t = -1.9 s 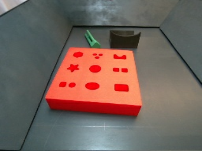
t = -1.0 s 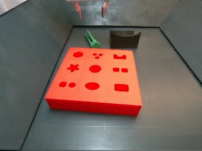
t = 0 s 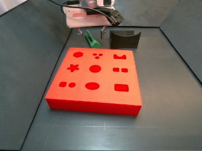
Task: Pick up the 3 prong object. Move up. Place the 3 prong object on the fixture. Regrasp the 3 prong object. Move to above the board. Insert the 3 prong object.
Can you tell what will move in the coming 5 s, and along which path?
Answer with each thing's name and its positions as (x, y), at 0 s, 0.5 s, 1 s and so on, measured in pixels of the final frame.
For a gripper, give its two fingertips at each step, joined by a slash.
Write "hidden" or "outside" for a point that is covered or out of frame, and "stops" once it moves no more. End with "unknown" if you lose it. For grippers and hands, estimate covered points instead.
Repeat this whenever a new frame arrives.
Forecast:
green three-prong peg: (92, 40) (92, 40) (91, 40) (91, 40) (92, 39) (91, 26) (91, 14) (91, 1) (94, 2) (104, 3) (113, 3)
gripper: (101, 39)/(84, 41) (97, 42)/(87, 43) (95, 42)/(88, 43) (95, 42)/(87, 43) (95, 40)/(88, 41) (95, 31)/(87, 32) (95, 19)/(87, 20) (95, 4)/(85, 4) (100, 4)/(90, 4) (110, 5)/(100, 5) (119, 5)/(108, 5)

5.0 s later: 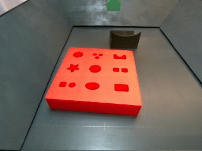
green three-prong peg: (113, 3) (124, 1) (128, 1) (128, 1) (127, 13) (127, 25) (127, 31) stops
gripper: (119, 5)/(108, 5) (127, 4)/(117, 5) (134, 4)/(124, 5) (134, 4)/(124, 5) (131, 20)/(122, 20) (130, 35)/(122, 35) (134, 36)/(118, 36) (139, 26)/(119, 26) (142, 11)/(121, 11) outside outside

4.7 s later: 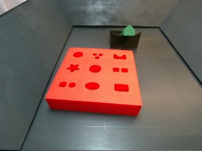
gripper: outside outside outside outside outside outside outside (141, 17)/(119, 17) (138, 32)/(118, 32) (132, 34)/(124, 35) (137, 16)/(128, 16)

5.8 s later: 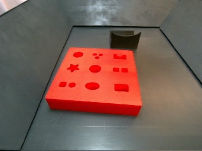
green three-prong peg: hidden hidden hidden hidden hidden (101, 0) (103, 3) (106, 12) (109, 21) (105, 24) (106, 24)
gripper: outside outside outside outside outside outside outside outside (115, 17)/(103, 14) (110, 22)/(100, 18) (108, 23)/(101, 19)

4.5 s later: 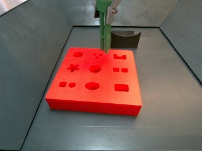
green three-prong peg: (105, 24) (106, 24) (102, 27) (99, 29) (97, 30) (97, 30) (98, 29) stops
gripper: (110, 22)/(100, 18) (108, 23)/(101, 19) (103, 24)/(97, 19) (101, 29)/(95, 23) (96, 29)/(91, 24) (97, 29)/(92, 24) (99, 29)/(94, 24) (100, 29)/(95, 24) (99, 30)/(94, 25) (99, 30)/(94, 25) (103, 29)/(97, 24)

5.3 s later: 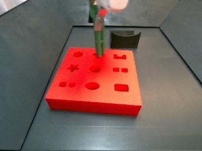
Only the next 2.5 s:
green three-prong peg: (98, 30) (97, 31) (97, 31) (97, 32) (99, 37) (103, 43)
gripper: (98, 30)/(93, 25) (95, 32)/(91, 26) (97, 31)/(93, 25) (96, 31)/(92, 25) (98, 43)/(94, 37) (104, 43)/(101, 38)

